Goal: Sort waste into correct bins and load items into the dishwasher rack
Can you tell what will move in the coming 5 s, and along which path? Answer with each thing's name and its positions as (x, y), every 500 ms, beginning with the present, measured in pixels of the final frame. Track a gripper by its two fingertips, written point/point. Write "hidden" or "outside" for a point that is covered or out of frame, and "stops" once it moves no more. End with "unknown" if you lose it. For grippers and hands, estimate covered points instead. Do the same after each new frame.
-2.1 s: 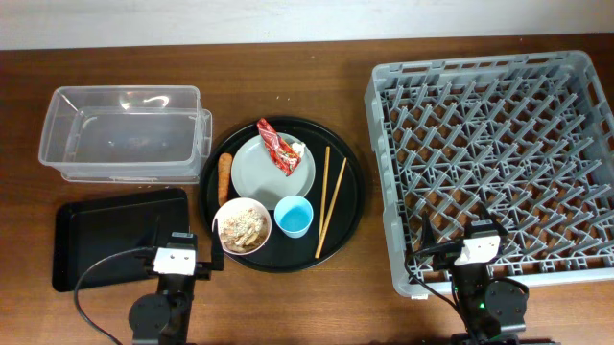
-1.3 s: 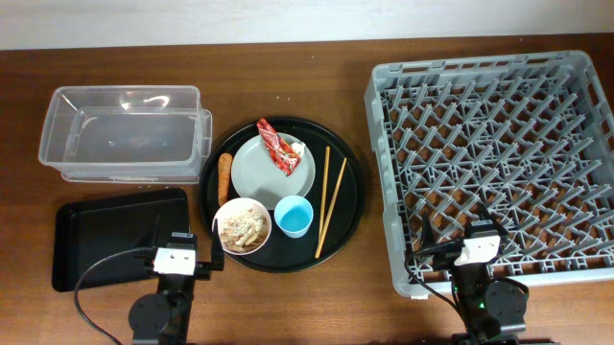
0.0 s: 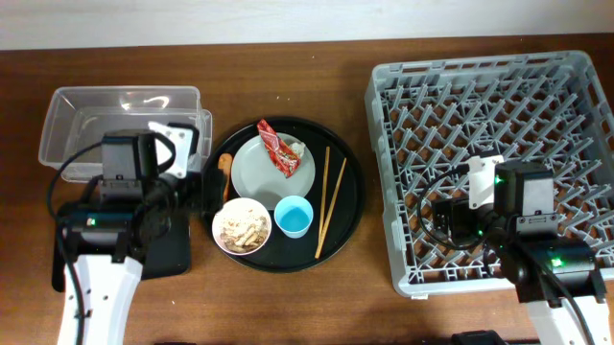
red snack wrapper: (278, 149) (281, 151) (242, 139) (172, 115) (176, 137) stops
crumpled white tissue: (296, 150) (296, 150) (293, 151) (293, 151) hidden hidden hidden hidden (158, 164) stops
robot's left gripper: (174, 172)/(225, 177) (258, 141)/(298, 143) (276, 157)/(276, 157) (138, 113)/(155, 107) (267, 137)/(297, 141) (279, 149)/(279, 149) (128, 129)/(147, 122) (118, 130)/(153, 117) (121, 127)/(167, 111) (235, 166)/(277, 173) (267, 211)/(281, 216)

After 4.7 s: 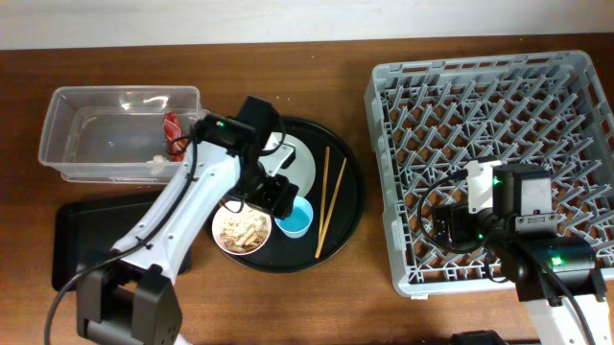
blue cup: (294, 216) (296, 221) (333, 188) (364, 162) (366, 157) (452, 156) (517, 181) (529, 221) stops
robot's left gripper: (253, 200)/(290, 214) (282, 216)/(282, 216) (326, 156)/(326, 156) (355, 161)/(355, 161) (356, 161)/(357, 161) (247, 165)/(276, 158) (152, 162)/(194, 153) (152, 163)/(194, 153) (147, 170)/(197, 159) (132, 182)/(183, 168) (132, 182)/(183, 168)
robot's right gripper: (435, 215)/(487, 207) (435, 214)/(487, 207) (382, 176)/(404, 163) (367, 193)/(368, 165) (366, 182)/(369, 161) (429, 162)/(448, 161) (548, 205)/(575, 222) (515, 204)/(549, 229) (374, 156)/(421, 151) (329, 198)/(349, 197) (332, 202)/(347, 202)

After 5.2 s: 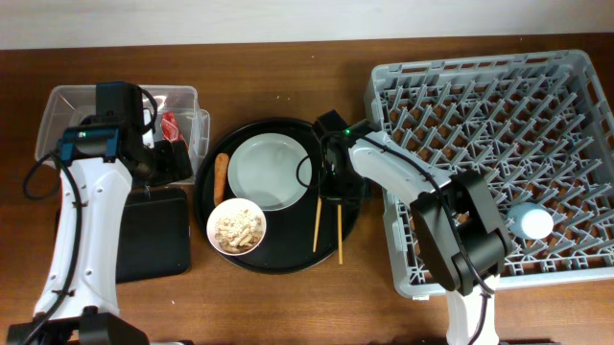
wooden chopstick: (340, 212) (404, 175) (404, 228) stops
wooden chopstick: (319, 201) (319, 201) (319, 201) (319, 201) (326, 200) (394, 174) (407, 213) stops
pale grey plate: (270, 172) (270, 172) (270, 172) (270, 172) (269, 172) (267, 177) (267, 178) (267, 178) (271, 180) (296, 153) hidden
pale pink bowl: (236, 226) (235, 226) (235, 226) (235, 226) (236, 228) (240, 236) (241, 238) (241, 238) (241, 238) (247, 243) (247, 243)
rice and peanut shell scraps: (238, 230) (237, 230) (237, 230) (237, 230) (238, 231) (241, 240) (242, 241) (242, 241) (242, 241) (248, 247) (248, 247)
orange carrot: (221, 179) (221, 179) (221, 179) (221, 179) (220, 180) (217, 190) (217, 192) (217, 192) (217, 192) (216, 200) (216, 200)
robot's right gripper: (338, 204)/(340, 204) (399, 166)/(400, 166) (399, 186)/(415, 185) (314, 194)/(333, 192) (326, 202)/(327, 202) (388, 166)/(388, 166) (403, 197)/(415, 196) (305, 169)/(322, 165) (310, 183)/(312, 182) (337, 143)/(337, 143) (605, 75)/(605, 75)

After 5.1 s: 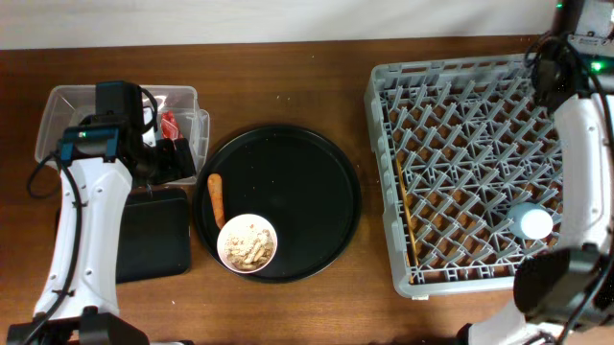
pale pink bowl: (247, 243) (247, 243) (247, 243) (247, 243) (247, 243) (247, 243) (247, 243) (243, 231) (237, 219) (220, 219) (174, 209)
rice and peanut shell scraps: (248, 247) (248, 247) (248, 247) (248, 247) (248, 247) (248, 247) (248, 247) (245, 236) (238, 224) (222, 223) (173, 224)
orange carrot: (216, 200) (216, 200) (216, 200) (216, 200) (216, 200) (216, 200) (216, 200) (220, 189) (223, 178) (221, 183) (221, 183)
robot's left gripper: (137, 180)/(187, 166) (139, 179)/(189, 165) (139, 179)/(189, 164) (139, 178)/(189, 164) (139, 178)/(189, 163) (206, 173)/(254, 169) (263, 232)/(299, 235) (276, 229)/(281, 229) (264, 225)/(264, 225) (255, 224)/(255, 224) (171, 195)/(171, 195)
robot's right gripper: outside (610, 79)/(610, 79) (549, 46)/(549, 46) (560, 52)/(560, 51) (522, 88)/(573, 74) (424, 146)/(467, 149) (420, 146)/(462, 149) stops

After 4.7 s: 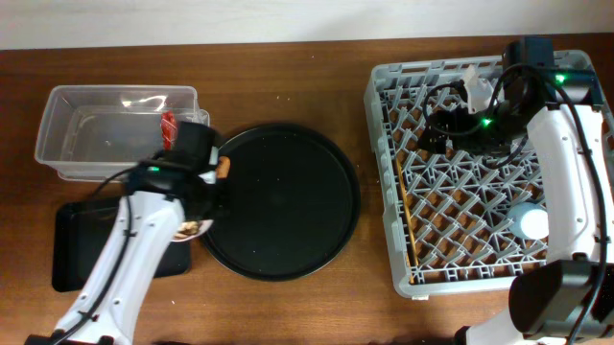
pale pink bowl: (185, 213) (166, 207) (150, 201) (144, 198) (133, 199) (165, 194) (282, 169) (296, 168) (297, 169) (327, 146) (387, 102)
rice and peanut shell scraps: (186, 217) (164, 228) (147, 238) (149, 237) (148, 235) stops
robot's left gripper: (219, 208)/(219, 208) (160, 192)/(160, 192) (151, 205)/(151, 205) (148, 202)/(148, 202) (132, 204)/(132, 204) (158, 199)/(158, 199) (298, 171)/(298, 171) (243, 183)/(283, 185) (163, 216)/(207, 198) stops
robot's right gripper: (419, 146)/(462, 149) (419, 146)/(462, 149) (420, 146)/(462, 150) (420, 146)/(462, 150) (423, 149)/(466, 152) (423, 149)/(466, 153) (423, 150)/(467, 153) (377, 135)/(417, 129) (322, 171)/(338, 170) (322, 177)/(322, 177) (463, 98)/(463, 98)

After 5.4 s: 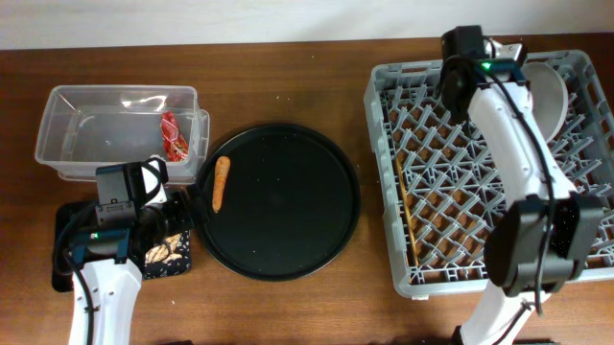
rice and peanut shell scraps: (147, 232) (147, 232) (147, 232) (147, 232) (147, 232) (147, 232) (147, 232) (147, 232) (148, 234) (149, 240) (150, 248)
orange carrot: (221, 183) (221, 183) (221, 183) (223, 184) (231, 188) (218, 190) (163, 215) (107, 249) (108, 253) (110, 257) (111, 262)
rectangular black tray: (122, 239) (122, 239) (122, 239) (122, 239) (122, 239) (122, 239) (122, 239) (122, 239) (122, 239) (123, 245) (124, 252)
robot's left gripper: (164, 218)/(207, 199) (164, 218)/(207, 199) (189, 189)/(234, 183) (217, 181)/(258, 185) (234, 184)/(246, 185) (232, 188)/(239, 189) (114, 211)/(122, 206) (101, 248)/(106, 242) (102, 260)/(118, 240) (138, 289)/(138, 289) (124, 288)/(124, 288)
robot's right gripper: (523, 105)/(523, 105) (479, 136)/(483, 136) (424, 141)/(475, 148) (469, 145)/(516, 165) stops

